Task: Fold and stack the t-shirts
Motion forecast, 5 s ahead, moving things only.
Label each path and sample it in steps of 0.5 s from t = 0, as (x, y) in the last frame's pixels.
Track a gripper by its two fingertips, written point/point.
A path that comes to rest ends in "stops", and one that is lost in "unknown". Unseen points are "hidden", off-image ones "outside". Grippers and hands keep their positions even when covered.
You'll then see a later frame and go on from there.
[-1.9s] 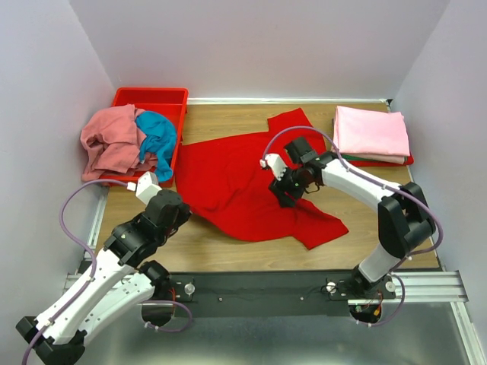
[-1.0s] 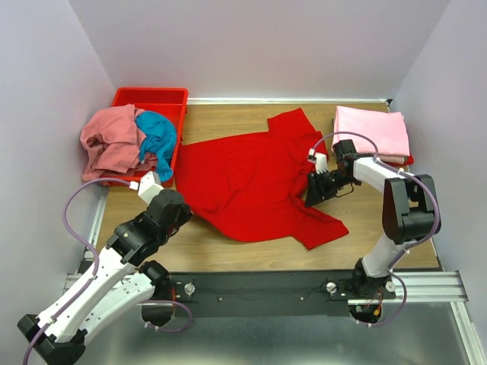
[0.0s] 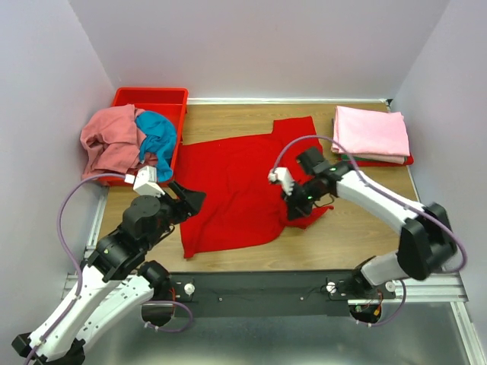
robot's left gripper: (188, 200)/(205, 192) (192, 195)/(209, 190) (233, 208)/(249, 208) (267, 204)/(281, 209) (281, 205)/(288, 208) (287, 203)/(287, 203) (287, 194)/(293, 197) (286, 197)/(291, 199) (291, 188)/(291, 188) (281, 186)/(281, 186) (293, 186)/(293, 186)
robot's right gripper: (288, 218)/(288, 218) (278, 206)/(282, 198) (314, 185)/(322, 182) (315, 174)/(322, 172) (317, 158)/(317, 158) (314, 151)/(314, 151) (313, 149)/(313, 149) (312, 148)/(312, 148) (312, 142)/(312, 142) (299, 135)/(299, 135) (289, 133)/(296, 130)

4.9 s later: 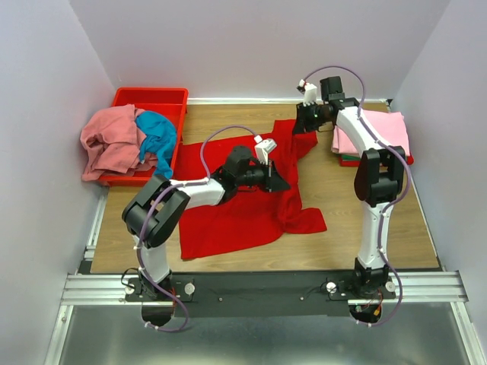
red t-shirt: (243, 189) (243, 191) (243, 191) (243, 191) (243, 191) (252, 192) (270, 197) (273, 198) (273, 198) (270, 202) (267, 206)
robot's left gripper: (291, 186)/(291, 186) (299, 188)/(299, 188) (301, 186)/(301, 186) (302, 185)/(302, 185) (303, 183)/(303, 183) (285, 165)/(292, 168) (258, 202)/(269, 207) (247, 256)/(259, 263) (233, 256)/(245, 261) (238, 259)/(238, 259) (229, 269)/(229, 269)
robot's right gripper: (291, 132)/(294, 131) (299, 138)/(311, 131) (307, 184)/(317, 176) (304, 201)/(309, 192) (304, 195)/(304, 193) (329, 189)/(329, 189) (371, 204)/(371, 204) (363, 207)/(363, 207) (361, 203)/(361, 203) (359, 201)/(359, 201) (357, 204)/(357, 204)

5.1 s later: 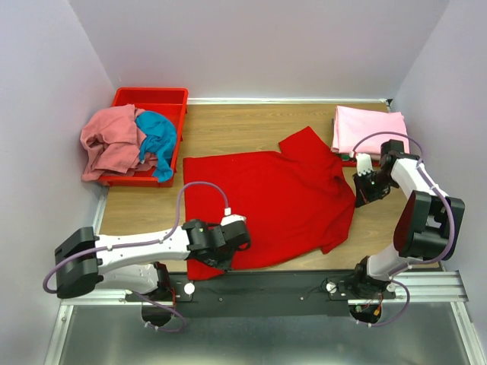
robot's left gripper: (227, 269)/(227, 269) (225, 270)/(225, 270) (225, 269)/(225, 269) (223, 259)/(238, 262) (204, 174)/(220, 172) (178, 168)/(195, 166) (171, 165)/(191, 163) (172, 166)/(191, 164) (173, 167)/(192, 165) (173, 173)/(191, 170) (178, 171)/(192, 170)
robot's right gripper: (357, 205)/(357, 205) (358, 206)/(358, 206) (359, 207)/(361, 207) (357, 203)/(370, 196) (322, 183)/(332, 172) (310, 180)/(317, 170) stops

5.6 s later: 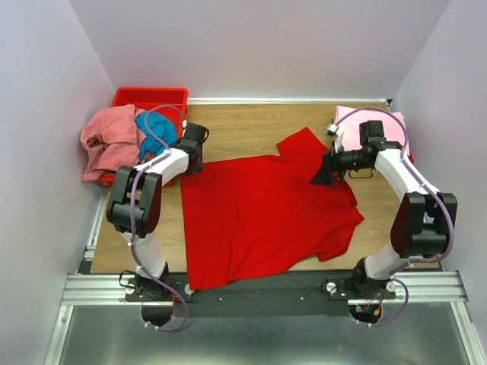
robot's left gripper: (181, 169)/(194, 169) (193, 172)/(200, 173) (212, 174)/(220, 176) (205, 160)/(215, 160) (191, 163)/(201, 163) (186, 164)/(196, 165) (189, 165)/(198, 165) (198, 164)/(198, 164) (194, 168)/(194, 168) stops
robot's right gripper: (310, 182)/(317, 172) (310, 182)/(317, 172) (311, 181)/(318, 172) (311, 181)/(318, 171) (311, 181)/(319, 171) (311, 181)/(319, 171) (312, 181)/(319, 171) (313, 180)/(321, 171) (314, 176)/(322, 166) (298, 133)/(310, 126) (301, 132)/(313, 127)

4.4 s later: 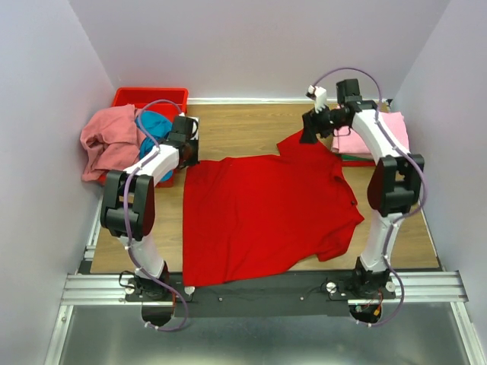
red t-shirt: (264, 213) (264, 213) (264, 213) (264, 212) (259, 185) (257, 150) (274, 108) (294, 169) (268, 212) (263, 204) (262, 201)
robot's left gripper: (193, 163)/(193, 163) (193, 165)/(193, 165) (192, 165)/(192, 165) (192, 165)/(192, 165) (190, 146)/(190, 146) (167, 97)/(167, 97) (101, 71)/(101, 71) (133, 78)/(133, 78) (189, 132)/(189, 132) (195, 129)/(195, 129) (194, 123)/(194, 123)
robot's right gripper: (300, 141)/(312, 133) (300, 132)/(313, 127) (301, 132)/(310, 128) (305, 129)/(305, 129) (309, 112)/(309, 112) (342, 65)/(342, 65) (450, 21)/(450, 21) (435, 19)/(435, 19) (327, 107)/(327, 107) (314, 110)/(314, 110) (314, 110)/(314, 110)

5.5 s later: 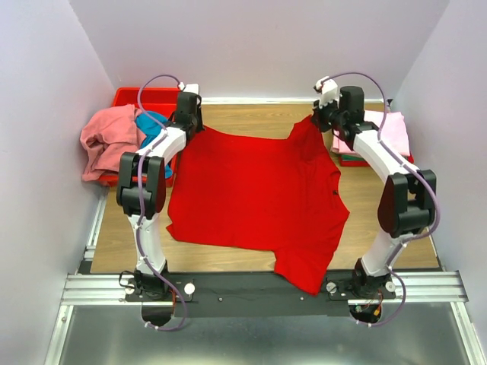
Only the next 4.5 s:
red t-shirt: (261, 198) (261, 198) (261, 199) (260, 200) (260, 202) (259, 204) (260, 207) stops
robot's left gripper: (195, 124)/(195, 124) (195, 132)/(195, 132) (194, 130)/(194, 130) (192, 133)/(192, 133) (187, 133)/(187, 133) (187, 134)/(187, 134) (185, 142)/(185, 142) (184, 145)/(184, 145) stops
robot's right gripper: (311, 119)/(311, 119) (314, 132)/(314, 132) (313, 144)/(313, 144) (321, 154)/(321, 154) (329, 157)/(329, 157) (326, 165)/(326, 165) (323, 171)/(323, 171) stops

